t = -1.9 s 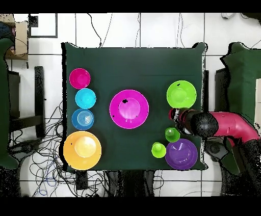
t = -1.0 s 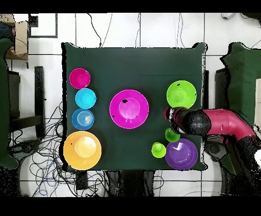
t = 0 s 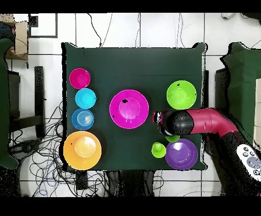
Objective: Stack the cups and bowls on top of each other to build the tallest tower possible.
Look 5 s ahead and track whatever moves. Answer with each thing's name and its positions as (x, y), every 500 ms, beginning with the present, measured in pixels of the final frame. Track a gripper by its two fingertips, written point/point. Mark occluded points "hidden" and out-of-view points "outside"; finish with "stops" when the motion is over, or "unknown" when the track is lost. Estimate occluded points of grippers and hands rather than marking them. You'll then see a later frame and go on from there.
small pink cup: (159, 118) (155, 119) (149, 120) hidden hidden hidden hidden hidden hidden hidden hidden
gripper: (163, 116)/(163, 116) (159, 118)/(159, 118) (155, 119)/(155, 119) (151, 119)/(151, 119) (147, 120)/(147, 120) (144, 121)/(144, 121) (142, 121)/(142, 121) (140, 120)/(140, 120) (141, 120)/(141, 120) (139, 121)/(139, 121) (141, 123)/(141, 123)

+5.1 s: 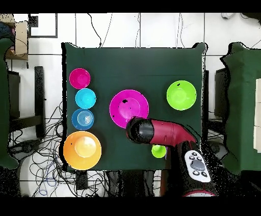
gripper: (144, 124)/(144, 124) (153, 125)/(153, 125) (158, 125)/(158, 125) (158, 125)/(158, 125) (158, 125)/(158, 125) (159, 126)/(159, 126) (159, 124)/(165, 129) (165, 127)/(171, 131) (164, 127)/(171, 131) (157, 126)/(164, 130) (151, 123)/(158, 127)

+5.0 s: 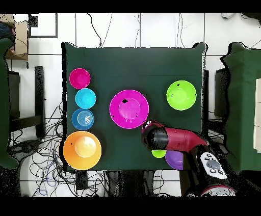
large magenta bowl: (129, 109) (128, 108) (127, 108) (127, 107) (126, 104) (126, 104) (126, 104) (126, 104) (126, 104) (127, 104) (128, 105)
small pink cup: (157, 128) (158, 127) (160, 126) (162, 123) (163, 121) stops
gripper: (151, 123)/(158, 127) (145, 123)/(152, 126) (143, 123)/(150, 126) (143, 122)/(150, 125) (144, 117)/(151, 121) (141, 114)/(148, 118) (137, 109)/(144, 114) (134, 110)/(141, 115) (129, 111)/(136, 115) (128, 113)/(134, 117) (128, 114)/(134, 118)

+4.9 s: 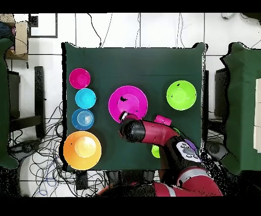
gripper: (127, 114)/(134, 118) (130, 110)/(137, 114) (134, 107)/(141, 111) (141, 109)/(148, 114) (144, 110)/(150, 115) (144, 110)/(150, 115) (142, 112)/(149, 117) (142, 113)/(149, 117) (142, 113)/(149, 117) (141, 114)/(148, 119) (141, 115)/(147, 119)

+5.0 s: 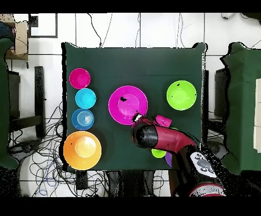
large magenta bowl: (128, 105) (128, 105) (128, 105) (128, 105) (128, 105) (128, 105) (128, 105) (129, 106) (128, 106) (128, 105) (126, 113)
gripper: (141, 115)/(147, 119) (141, 114)/(148, 118) (140, 115)/(146, 119) (138, 117)/(145, 121) (138, 117)/(144, 121) (138, 117)/(144, 121) (138, 116)/(144, 120) (141, 116)/(142, 117) (141, 116)/(142, 117) (141, 115)/(141, 115) (142, 118)/(142, 118)

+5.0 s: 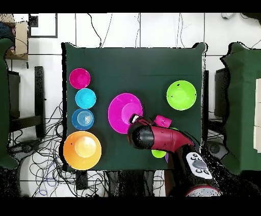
large magenta bowl: (126, 113) (128, 111) (128, 111) (128, 113) (129, 114) (129, 117) (132, 118) (135, 125) (140, 122) (145, 119) (147, 118)
gripper: (142, 118)/(142, 118) (143, 120)/(143, 120) (144, 119)/(144, 119) (144, 119)/(144, 119) (145, 122)/(145, 122) (145, 123)/(145, 123) (149, 126)/(149, 126) (151, 132)/(151, 132) (156, 129)/(156, 129) (162, 123)/(162, 123) (162, 122)/(162, 122)

